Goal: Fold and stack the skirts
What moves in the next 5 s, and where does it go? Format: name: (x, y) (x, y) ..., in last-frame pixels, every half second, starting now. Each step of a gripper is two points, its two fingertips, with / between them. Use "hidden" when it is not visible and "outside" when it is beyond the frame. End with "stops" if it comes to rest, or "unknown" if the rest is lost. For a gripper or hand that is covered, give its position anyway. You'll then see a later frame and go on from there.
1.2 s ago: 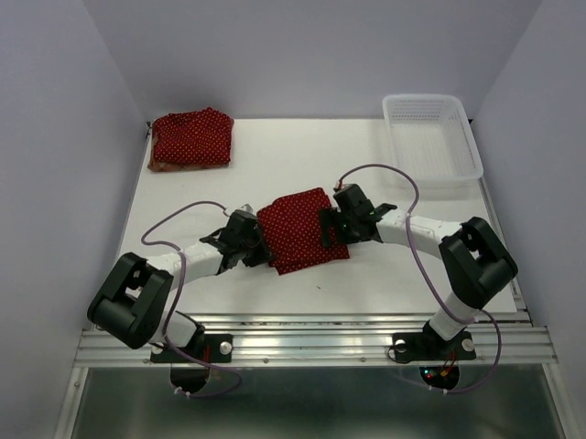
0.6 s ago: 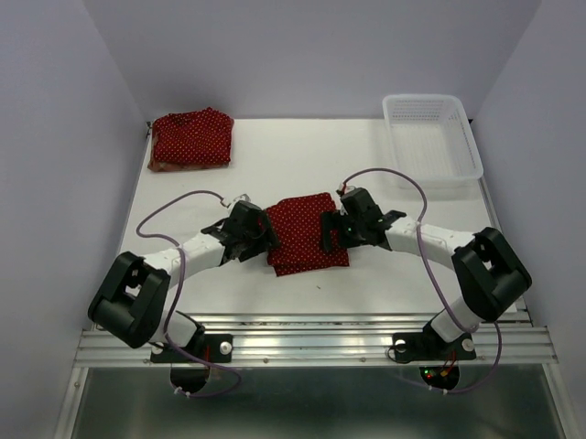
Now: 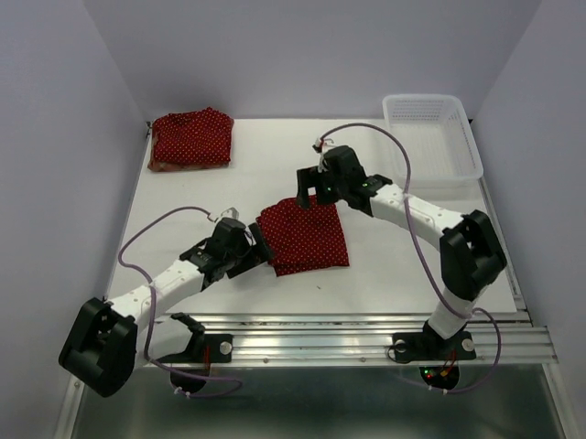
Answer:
red polka-dot skirt: (304, 234) (304, 234) (304, 234) (313, 229) (294, 204) (260, 170) (232, 133) (226, 113) (209, 121) (191, 123) (186, 126)
robot's left gripper: (249, 265)/(273, 254) (254, 269)/(276, 257) (266, 250)/(285, 241) (287, 237)/(292, 236) (283, 200)/(283, 200) (240, 149)/(240, 149) (216, 109)/(216, 109) (210, 99)/(210, 99) (179, 106)/(179, 106) (160, 127)/(166, 125) (131, 139)/(156, 129)
robot's right gripper: (297, 200)/(323, 192) (294, 209)/(319, 202) (310, 213)/(337, 206) (327, 210)/(356, 205) (351, 212)/(382, 207) (366, 208)/(397, 206) stops

